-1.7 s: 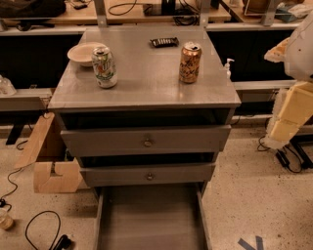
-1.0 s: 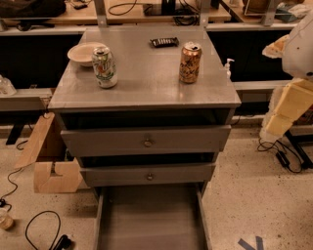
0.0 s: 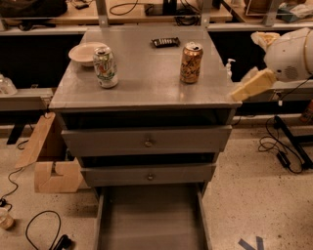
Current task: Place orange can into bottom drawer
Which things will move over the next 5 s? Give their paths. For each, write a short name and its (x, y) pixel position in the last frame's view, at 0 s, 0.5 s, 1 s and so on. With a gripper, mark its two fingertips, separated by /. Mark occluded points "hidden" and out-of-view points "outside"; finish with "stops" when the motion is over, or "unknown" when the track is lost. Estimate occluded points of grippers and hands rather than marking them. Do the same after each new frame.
orange can: (190, 62) (190, 62) (190, 62) (190, 62) (190, 62) (190, 62) (189, 61) (188, 61) (186, 61) (187, 56) (184, 78)
robot gripper with yellow fingers: (230, 97)/(253, 36) (209, 87)/(240, 36) (195, 77)/(228, 37) (185, 68)/(218, 37) (182, 61)/(213, 37) (178, 59)/(201, 42) (177, 57)/(189, 45) (178, 56)/(186, 45) (176, 56)/(184, 46) (174, 52)/(187, 39) (171, 74)/(185, 60)

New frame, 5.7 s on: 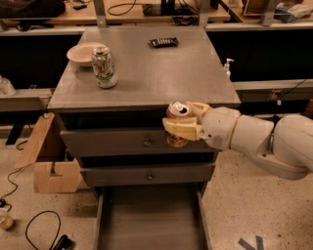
orange can: (179, 124) (175, 132) (168, 155) (161, 181) (159, 194) (159, 199) (151, 201) (141, 201) (135, 205) (130, 211) (130, 213)
robot gripper with yellow fingers: (164, 123)/(179, 104) (161, 131)/(175, 113) (155, 155)/(169, 136) (149, 183)/(162, 163) (148, 197)/(159, 178) (148, 202)/(159, 183) (142, 204)/(152, 186) (133, 205)/(142, 189) (126, 208)/(135, 194) (122, 213)/(129, 200) (121, 215)/(129, 202)

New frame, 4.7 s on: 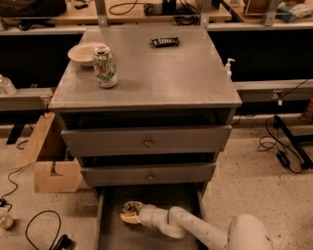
orange can: (129, 213) (129, 213) (129, 212) (130, 217) (132, 220) stops
robot gripper with yellow fingers: (120, 215)/(128, 203) (121, 215)/(128, 201) (120, 214)/(128, 200) (118, 223)/(133, 196) (120, 230)/(139, 195) (125, 234)/(143, 197) (134, 239)/(149, 200) (143, 239)/(156, 197) (152, 240)/(164, 194) (158, 241)/(169, 192) (162, 240)/(172, 189)

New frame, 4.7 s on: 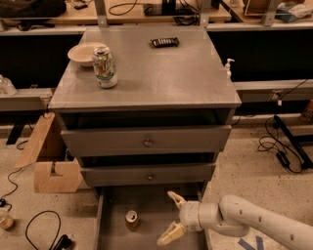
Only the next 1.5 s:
robot gripper with yellow fingers: (158, 243)/(168, 192) (164, 239)/(173, 187) (176, 230)/(183, 174) (186, 222)/(191, 163)

